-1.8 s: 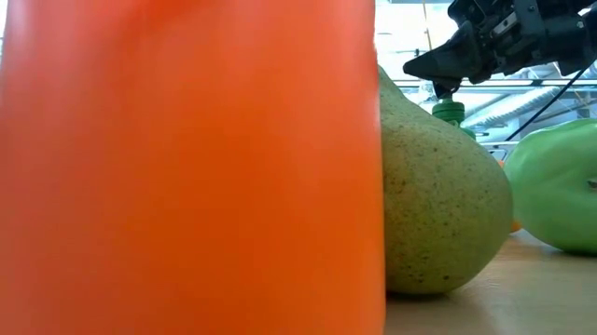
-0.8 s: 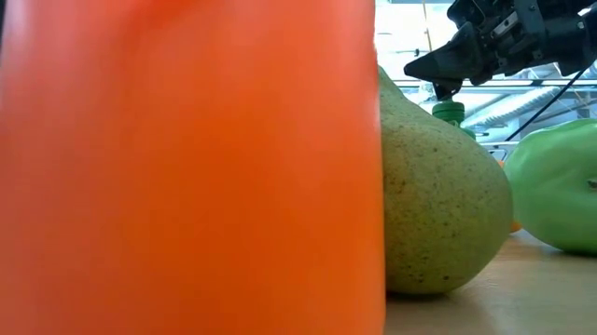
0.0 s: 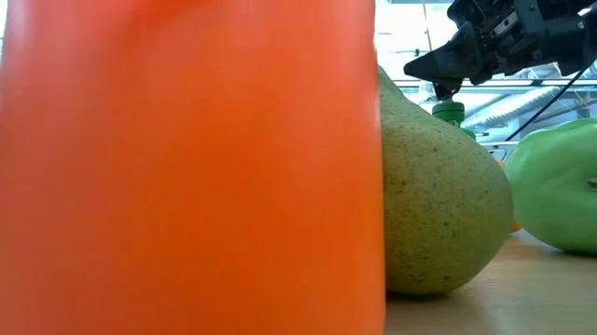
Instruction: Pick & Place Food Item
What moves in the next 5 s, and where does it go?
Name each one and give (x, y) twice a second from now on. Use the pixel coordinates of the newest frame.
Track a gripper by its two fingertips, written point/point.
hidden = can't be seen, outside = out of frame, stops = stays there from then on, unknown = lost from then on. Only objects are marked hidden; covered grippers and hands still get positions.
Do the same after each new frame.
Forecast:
orange water bottle: (189, 149) (189, 149) (189, 149) (189, 149) (189, 149) (189, 149) (189, 149) (194, 149) (205, 149) (214, 149) (214, 149)
right gripper: (405, 69)/(439, 98) (405, 71)/(440, 100) (405, 71)/(440, 100) (405, 71)/(440, 100) (405, 71)/(441, 101) (406, 72)/(441, 101) (406, 72)/(441, 101) (406, 71)/(442, 102) (408, 71)/(444, 104) stops

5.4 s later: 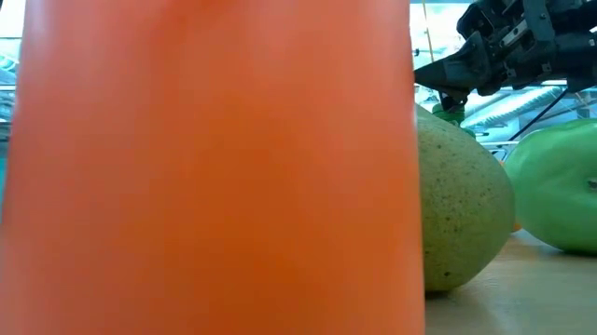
right gripper: (411, 76)/(447, 110) (411, 76)/(447, 110) (411, 75)/(446, 110) (408, 63)/(443, 100) (402, 70)/(435, 101) (422, 58)/(446, 94) (450, 40)/(461, 83) (478, 21)/(476, 72) (482, 26)/(483, 79) (480, 35)/(489, 91) (462, 50)/(483, 100)

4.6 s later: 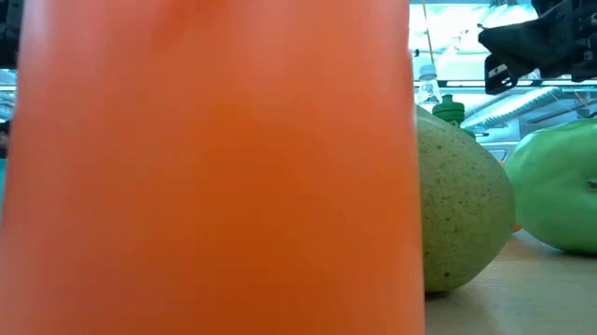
left gripper: (164, 84)/(119, 107) (164, 84)/(119, 107) (164, 84)/(119, 107) (164, 85)/(119, 108) (164, 89)/(119, 112) (164, 94)/(119, 117) (164, 100)/(119, 124) (164, 102)/(119, 125) stops
right gripper: (479, 37)/(490, 93) (457, 53)/(481, 101) (456, 40)/(478, 92) (452, 37)/(476, 89) (441, 36)/(470, 85) (434, 31)/(465, 78) outside outside outside outside outside

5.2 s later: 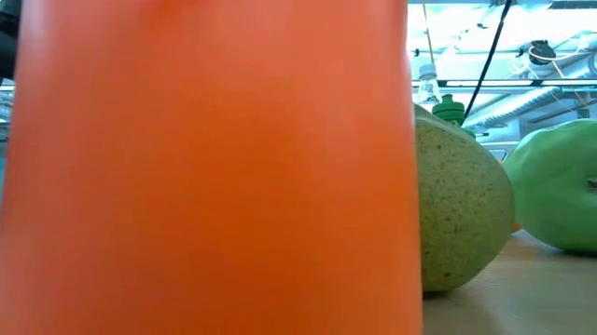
orange water bottle: (211, 149) (211, 149) (190, 126) (217, 52) (415, 1) (506, 6) (503, 71) (492, 76) (490, 67) (489, 67) (492, 75)
green pear: (396, 188) (396, 188) (394, 188) (393, 188) (387, 189) (381, 189) stops
left gripper: (164, 106)/(119, 129) (164, 106)/(119, 129) (164, 106)/(119, 129) (164, 106)/(119, 129) (164, 106)/(119, 128) (166, 103)/(124, 123) (173, 76)/(132, 101) (173, 78)/(132, 105) stops
right gripper: outside outside outside outside outside outside (482, 16)/(491, 21) (477, 29)/(486, 34) (476, 18)/(485, 25) (476, 19)/(485, 26) (478, 30)/(487, 37)

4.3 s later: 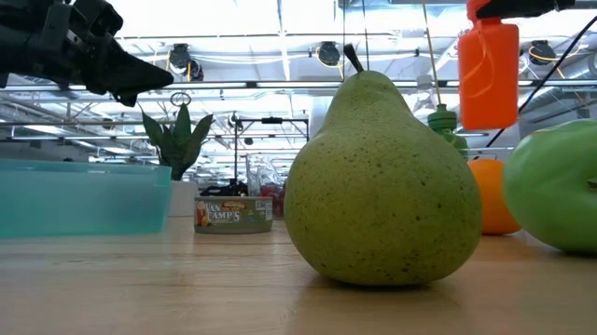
orange water bottle: (488, 63) (491, 72) (494, 80) (497, 88) (493, 99) (493, 121) (490, 119) (484, 119) (471, 115) (468, 137) (475, 158)
right gripper: (476, 14)/(484, 21) (478, 26)/(486, 32) (479, 38)/(488, 43) (481, 49)/(491, 54) (477, 60)/(488, 63) (479, 80)/(491, 83) (473, 79)/(486, 82) (466, 79)/(479, 82) (450, 76)/(463, 79) (446, 101)/(460, 103) (449, 116)/(465, 120)

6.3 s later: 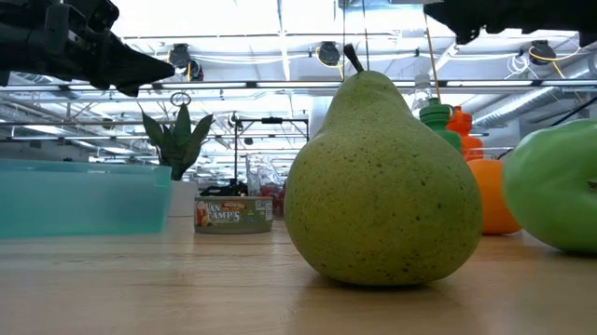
left gripper: (173, 71)/(133, 97) (173, 71)/(133, 97) (173, 75)/(132, 100) (174, 85)/(126, 112) (175, 75)/(132, 99) (176, 86)/(123, 111) (176, 88)/(121, 117) (173, 82)/(123, 117) (171, 81)/(123, 117) (170, 83)/(121, 119) (168, 86)/(119, 122)
right gripper: (424, 8)/(460, 43) (471, 0)/(482, 43) (465, 31)/(476, 87) (451, 59)/(480, 104) (450, 64)/(479, 105) (442, 68)/(474, 107) (438, 67)/(472, 106) (435, 74)/(471, 114) (426, 82)/(466, 101) (423, 109)/(457, 120) (422, 141)/(449, 147)

